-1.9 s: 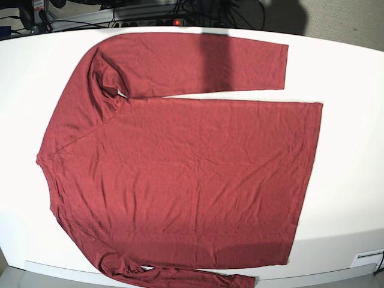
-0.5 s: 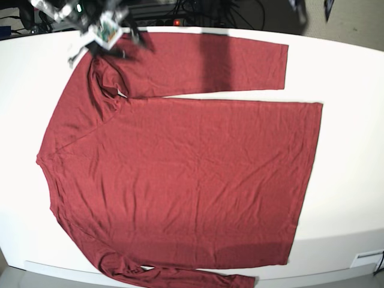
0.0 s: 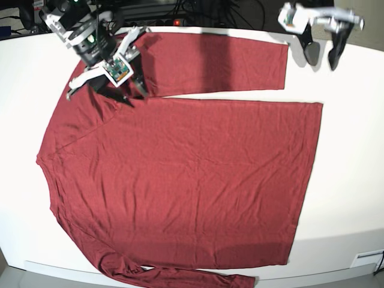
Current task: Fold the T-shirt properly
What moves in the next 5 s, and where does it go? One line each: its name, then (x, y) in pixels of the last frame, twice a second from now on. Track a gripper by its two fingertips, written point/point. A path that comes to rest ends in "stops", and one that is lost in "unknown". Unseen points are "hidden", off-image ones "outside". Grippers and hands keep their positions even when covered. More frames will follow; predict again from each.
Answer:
robot's left gripper: (323, 69)/(307, 63) (320, 78)/(305, 75) (356, 94)/(341, 89) (343, 95)/(334, 83) (322, 118)/(312, 101) (327, 109)/(317, 93) (357, 138)/(344, 125) (314, 148)/(304, 130) (317, 121)/(310, 104) (304, 116)/(299, 98) (308, 116)/(302, 99)
robot's right gripper: (149, 89)/(138, 100) (130, 104)/(120, 115) (113, 111)/(104, 121) (102, 100)/(95, 111) (104, 98)/(97, 111) (105, 98)/(98, 110) stops

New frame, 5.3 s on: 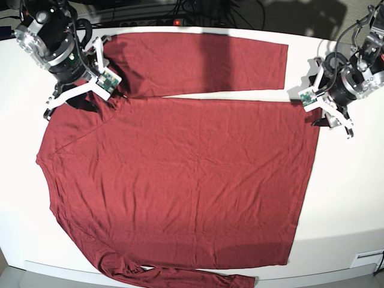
robot's left gripper: (311, 122)/(305, 105) (296, 101)/(294, 86) (317, 110)/(314, 95) (316, 109)/(314, 95) (305, 109)/(301, 95) (302, 108)/(299, 99) (299, 100)/(299, 100) stops
robot's right gripper: (107, 95)/(99, 107) (107, 95)/(99, 107) (106, 95)/(99, 107) (106, 95)/(99, 107) (106, 95)/(98, 107) (106, 95)/(98, 107) (115, 86)/(103, 105) (130, 110)/(110, 125) (144, 104)/(123, 116) (139, 100)/(118, 112) (137, 98)/(120, 108)

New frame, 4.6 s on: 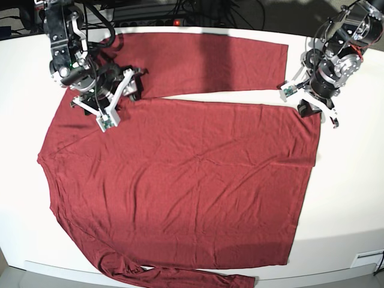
red long-sleeved T-shirt: (176, 161) (175, 163) (175, 164) (175, 165) (173, 171) (171, 173) (170, 172) (170, 172) (170, 172) (171, 175) (171, 179)
robot's left gripper: (298, 100)/(298, 99) (298, 100)/(298, 99) (298, 100)/(298, 99) (296, 107)/(296, 106) (300, 136)/(300, 135) (300, 142)/(300, 141) (300, 142)/(300, 141) (300, 142)/(300, 141) (300, 142)/(300, 141) (300, 143)/(300, 142) (302, 157)/(301, 157)
robot's right gripper: (139, 98)/(119, 110) (132, 101)/(124, 105) (130, 107)/(128, 108) (130, 108)/(128, 109) (130, 132)/(128, 133) (125, 119)/(124, 120) (129, 119)/(121, 124) (135, 122)/(126, 127) (128, 126)/(127, 126) (126, 144)/(125, 144) (120, 163)/(119, 164)

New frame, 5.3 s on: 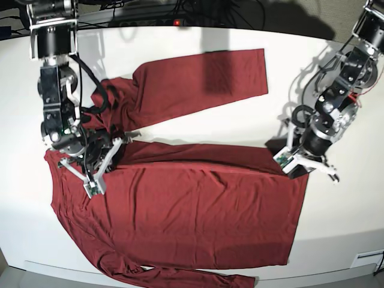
robot's left gripper: (289, 174)/(289, 174) (288, 182)/(287, 182) (281, 189)/(280, 188) (282, 186)/(282, 185) (282, 186)/(282, 185) (281, 193)/(281, 192) (282, 198)/(276, 190) (300, 213)/(293, 206) (299, 197)/(293, 190) (313, 183)/(305, 176) (285, 96)/(276, 88)
robot's right gripper: (115, 171)/(114, 172) (113, 182)/(112, 183) (111, 190)/(110, 191) (123, 196)/(122, 197) (127, 200)/(126, 201) (126, 201)/(125, 201) (130, 208)/(118, 212) (112, 215)/(99, 218) (134, 203)/(122, 207) (127, 178)/(115, 188) (118, 132)/(106, 141)

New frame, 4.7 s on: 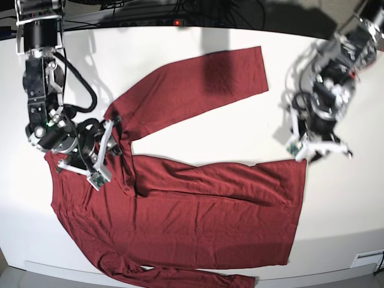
red long-sleeved T-shirt: (169, 186) (169, 186) (169, 186) (169, 186) (169, 186) (169, 187) (169, 188) (169, 191) (169, 198) (170, 206) (171, 212)
robot's left gripper: (303, 156)/(295, 149) (270, 80)/(257, 70) (250, 58)/(235, 50) (251, 64)/(235, 56) (251, 57)/(230, 47) (245, 58)/(225, 50) (239, 56)/(238, 55) (245, 68)/(244, 68) (249, 100)/(248, 99) (249, 161)/(249, 161) (248, 196)/(247, 195)
robot's right gripper: (120, 153)/(109, 164) (109, 135)/(96, 141) (102, 140)/(88, 143) (111, 131)/(98, 133) (111, 129)/(98, 132) (111, 127)/(98, 130) (105, 127)/(105, 127) (107, 135)/(106, 135) (104, 151)/(104, 151) (95, 191)/(94, 191) (85, 216)/(84, 216)

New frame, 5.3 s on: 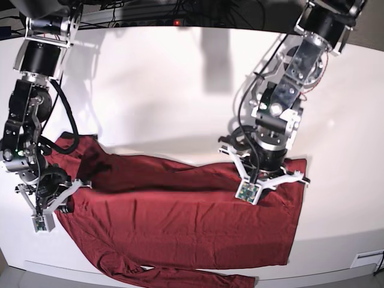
robot's left gripper: (250, 199)/(249, 199) (254, 201)/(253, 201) (254, 202)/(253, 201) (251, 200)/(251, 200) (250, 200)/(249, 200) (250, 201)/(249, 200) (250, 201)/(249, 201) (250, 209)/(250, 208) stops
robot's right gripper: (74, 216)/(74, 216) (96, 219)/(96, 219) (97, 163)/(83, 168) (102, 162)/(89, 167) (111, 176)/(99, 183) (101, 178)/(101, 179) (97, 202)/(96, 202) (82, 221)/(82, 222) (100, 184)/(89, 188) (103, 194)/(92, 197) (112, 188)/(106, 190)

